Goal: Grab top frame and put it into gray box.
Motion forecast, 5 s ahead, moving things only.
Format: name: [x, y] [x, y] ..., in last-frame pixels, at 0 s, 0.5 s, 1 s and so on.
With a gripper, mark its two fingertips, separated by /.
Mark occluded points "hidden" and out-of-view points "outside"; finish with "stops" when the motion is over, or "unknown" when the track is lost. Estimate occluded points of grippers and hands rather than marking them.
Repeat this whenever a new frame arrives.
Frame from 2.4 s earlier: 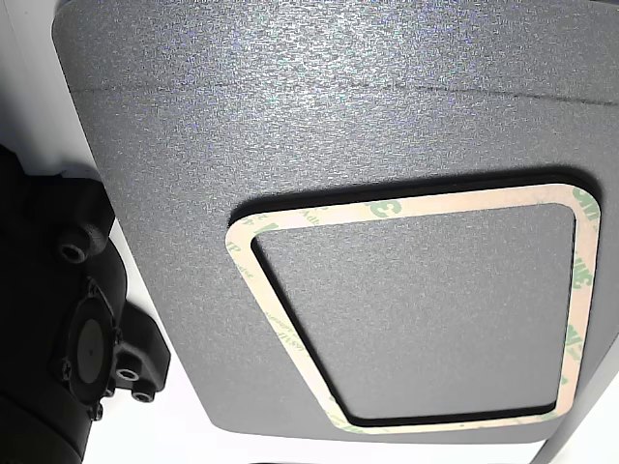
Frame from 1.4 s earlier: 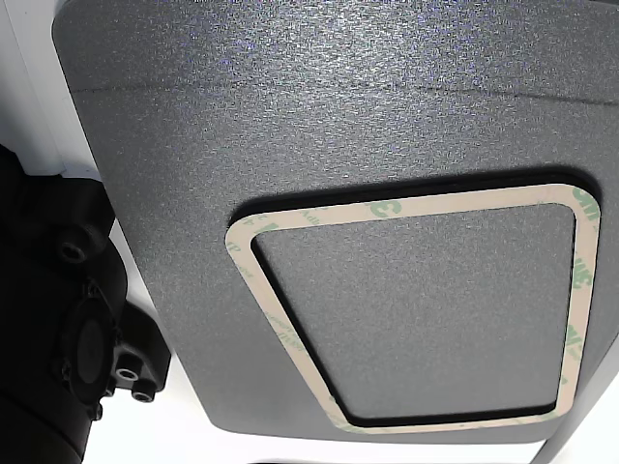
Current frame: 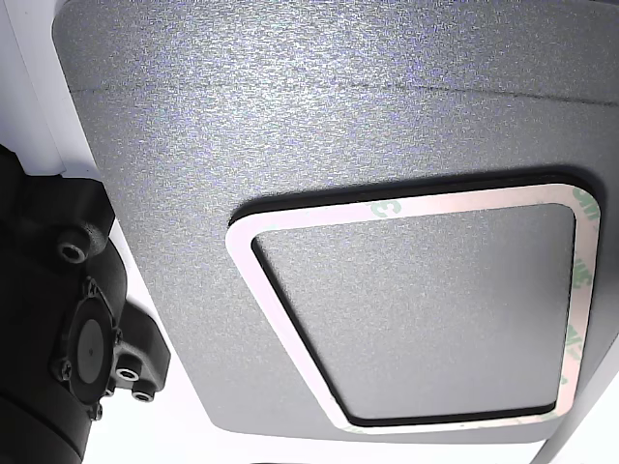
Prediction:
black frame with adhesive backing: [427, 308] [427, 308] [427, 308] [427, 308] [427, 308] [427, 308] [427, 308] [427, 305] [427, 301] [499, 404] hidden
black robot gripper: outside outside [526, 307]/[617, 311] [526, 300]/[617, 303] [525, 288]/[614, 290] [524, 276]/[612, 276] [522, 274]/[607, 274] [545, 267]/[607, 270] [567, 259]/[607, 267] outside outside

